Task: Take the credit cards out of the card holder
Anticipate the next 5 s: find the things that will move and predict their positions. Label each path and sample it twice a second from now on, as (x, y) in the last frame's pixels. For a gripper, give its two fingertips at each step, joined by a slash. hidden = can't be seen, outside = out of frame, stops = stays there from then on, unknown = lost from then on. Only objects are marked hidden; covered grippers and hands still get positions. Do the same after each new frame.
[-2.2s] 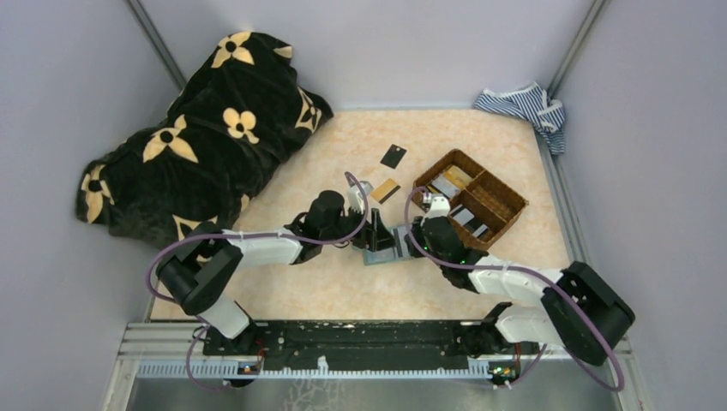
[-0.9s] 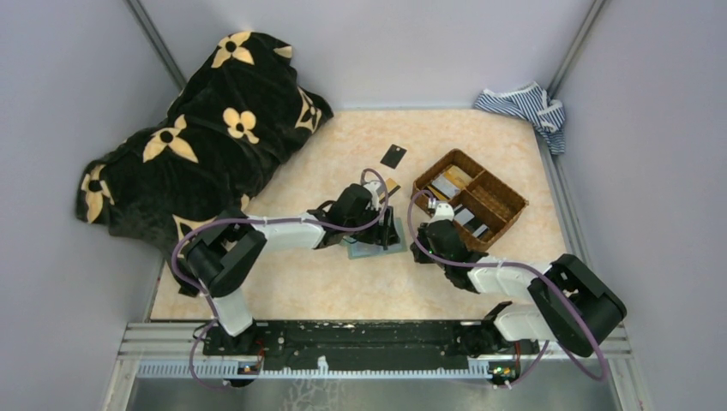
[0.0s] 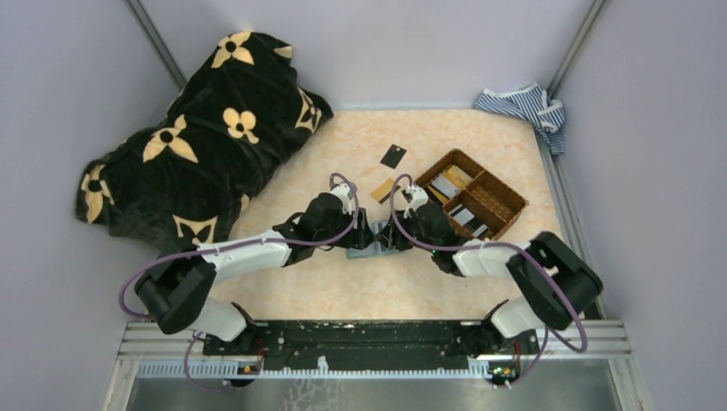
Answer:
robot's right gripper: (376, 236)/(384, 234) (367, 238)/(374, 237) (367, 239)/(374, 238) (369, 241)/(375, 239) (368, 240)/(375, 239) (368, 240)/(375, 239) (376, 239)/(376, 239) (378, 247)/(378, 247) (379, 251)/(382, 251) (372, 240)/(383, 241) (371, 237)/(384, 239)

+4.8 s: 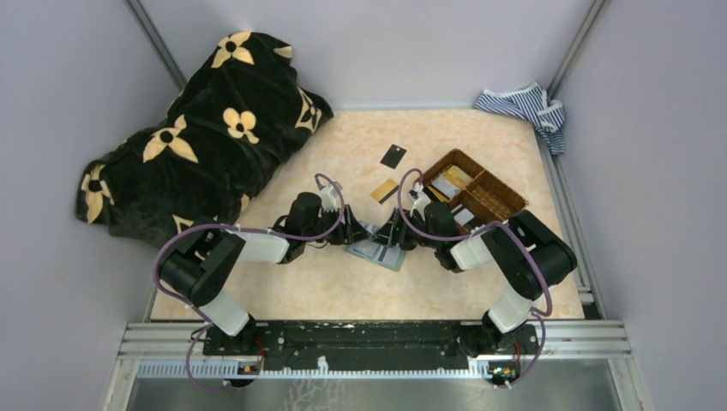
robot's left gripper: (359, 236)/(371, 236) (359, 236)/(371, 236) (360, 236)/(373, 236) (356, 236)/(370, 236) (365, 255)/(375, 256) (351, 249)/(360, 248) (353, 253)/(358, 250) (353, 247)/(357, 244) (355, 245)/(359, 241) (359, 238)/(364, 235) (358, 240)/(364, 237)

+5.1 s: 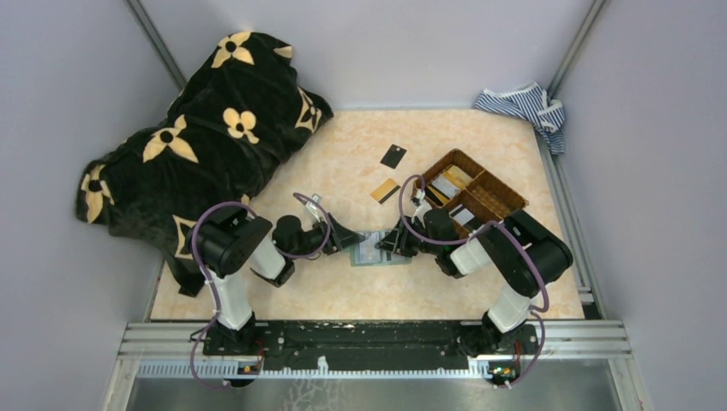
silver credit card: (370, 248) (370, 248) (371, 248) (375, 248) (387, 249) (402, 249) (398, 239) (389, 232) stops
robot's left gripper: (358, 240)/(365, 237) (363, 237)/(369, 235) (363, 238)/(369, 235) (364, 239)/(371, 236) (365, 239)/(371, 236) (365, 239)/(372, 237) (372, 224)/(378, 226) (381, 221)/(381, 228) (386, 231)/(386, 235) (383, 224)/(384, 229) (384, 228)/(384, 228)
robot's right gripper: (376, 245)/(380, 246) (375, 245)/(379, 246) (378, 249)/(378, 249) (382, 249)/(382, 249) (391, 254)/(391, 254) (408, 251)/(408, 251) (408, 238)/(408, 238) (396, 235)/(396, 235) stops

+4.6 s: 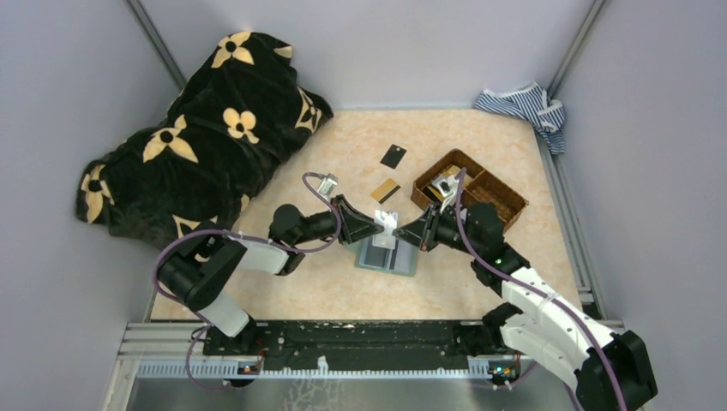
silver credit card: (385, 229) (390, 228) (427, 202) (438, 193) (424, 200) (418, 199) (413, 199) (417, 203) (424, 208) (431, 213) (431, 205)
wicker basket: (469, 200) (469, 200) (469, 200) (469, 200) (469, 200) (460, 205) (451, 211) (448, 211) (447, 209) (447, 207) (442, 197)
robot's left gripper: (383, 225)/(383, 227) (387, 226)/(387, 226) (432, 190)/(432, 190) (438, 200)/(438, 200) (422, 199)/(422, 199) (410, 202)/(410, 202) (410, 199)/(410, 199) (425, 204)/(425, 204) (434, 211)/(434, 211) (431, 212)/(431, 212) (428, 208)/(428, 208)
robot's right gripper: (394, 230)/(394, 230) (398, 229)/(408, 227) (454, 210)/(477, 218) (487, 224)/(487, 224) (469, 218)/(469, 218) (442, 206)/(442, 206) (422, 207)/(422, 207) (479, 194)/(479, 194) (476, 211)/(477, 211) (457, 192)/(457, 192) (444, 177)/(444, 177)

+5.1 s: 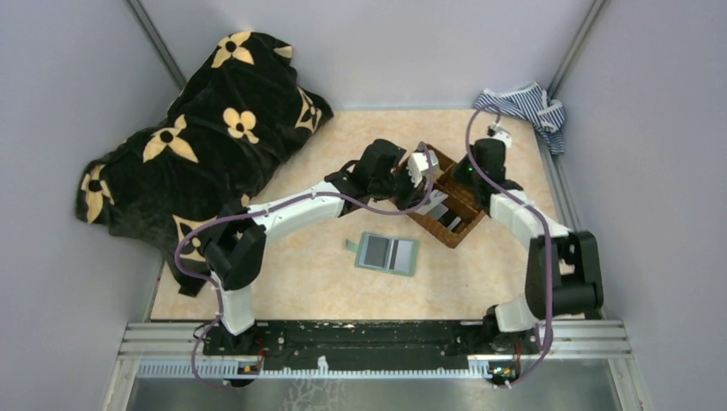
silver credit card: (431, 202) (428, 191) (426, 192) (427, 194) (421, 201) (414, 207) (414, 212) (415, 216) (415, 218) (413, 215) (411, 211)
wicker basket: (441, 195) (438, 195) (437, 196) (438, 198) (433, 203) (427, 209) (427, 208) (426, 208) (424, 207) (420, 203) (419, 201)
robot's left gripper: (429, 200)/(429, 200) (430, 189)/(430, 189) (426, 191)/(426, 191) (427, 193)/(427, 193) (419, 202)/(419, 202) (414, 207)/(414, 207) (414, 217)/(414, 217) (412, 217)/(413, 219) (408, 215)/(408, 215) (400, 211)/(406, 217) (396, 205)/(402, 211)
robot's right gripper: (455, 168)/(455, 168) (481, 182)/(481, 182) (480, 193)/(480, 193) (489, 200)/(489, 200) (476, 206)/(476, 206) (473, 205)/(473, 205) (471, 204)/(471, 204) stops

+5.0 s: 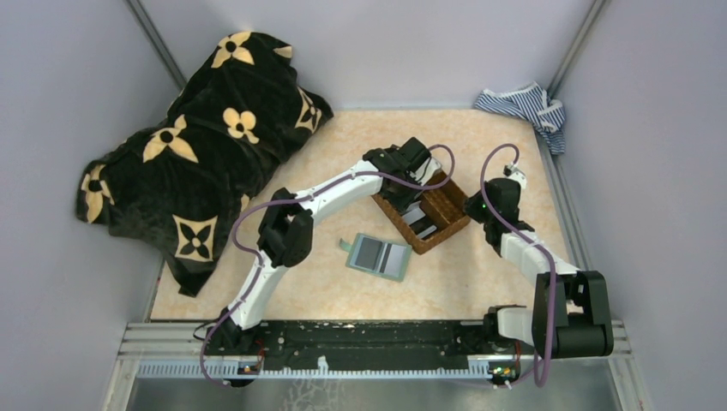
silver credit card: (411, 211) (409, 208) (407, 206) (407, 205) (407, 205) (407, 202) (404, 197) stops
wicker basket: (419, 201) (418, 198) (418, 196) (418, 196) (420, 195) (420, 194) (419, 188) stops
robot's left gripper: (396, 205)/(402, 210) (392, 196)/(398, 202) (386, 186)/(393, 191) (372, 206)/(377, 211) (375, 231)/(380, 235) (385, 243)/(389, 246) (384, 248)/(388, 251) stops
robot's right gripper: (467, 201)/(467, 201) (465, 201)/(465, 201) (464, 201)/(464, 201) (429, 206)/(429, 206) (397, 257)/(397, 257) (420, 244)/(420, 244) (421, 233)/(421, 233) (396, 239)/(396, 239) (406, 256)/(406, 256) stops

